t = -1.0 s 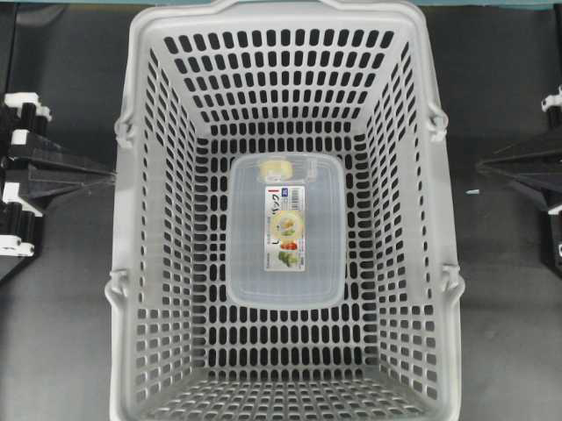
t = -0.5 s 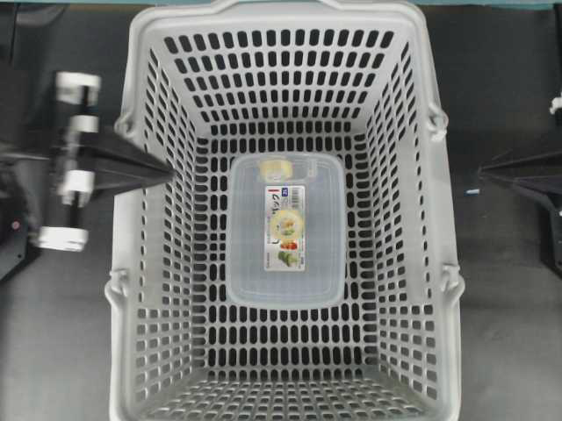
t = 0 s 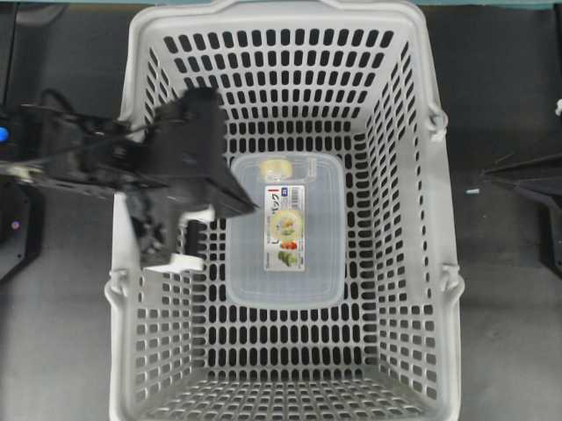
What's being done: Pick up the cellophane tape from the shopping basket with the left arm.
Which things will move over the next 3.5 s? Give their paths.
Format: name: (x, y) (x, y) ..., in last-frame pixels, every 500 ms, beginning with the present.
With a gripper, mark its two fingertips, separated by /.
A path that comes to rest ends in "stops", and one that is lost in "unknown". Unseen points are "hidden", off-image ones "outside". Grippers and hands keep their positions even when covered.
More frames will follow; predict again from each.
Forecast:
small yellowish cellophane tape roll: (286, 225) (286, 225) hidden (286, 225) (287, 225) (287, 225) (289, 221) (291, 212)
robot's left gripper: (251, 203)/(250, 210) (291, 192)/(287, 254) (293, 206)/(289, 267) (296, 188)/(295, 249) (291, 194)/(289, 252) (293, 206)/(291, 243) (294, 214)/(292, 249) (298, 192)/(296, 233)
robot's right gripper: (504, 186)/(502, 172) (517, 217)/(510, 140) (534, 214)/(526, 137) (530, 217)/(522, 140) (529, 217)/(522, 141) (529, 217)/(521, 142) (528, 218)/(520, 143) (533, 217)/(525, 141)

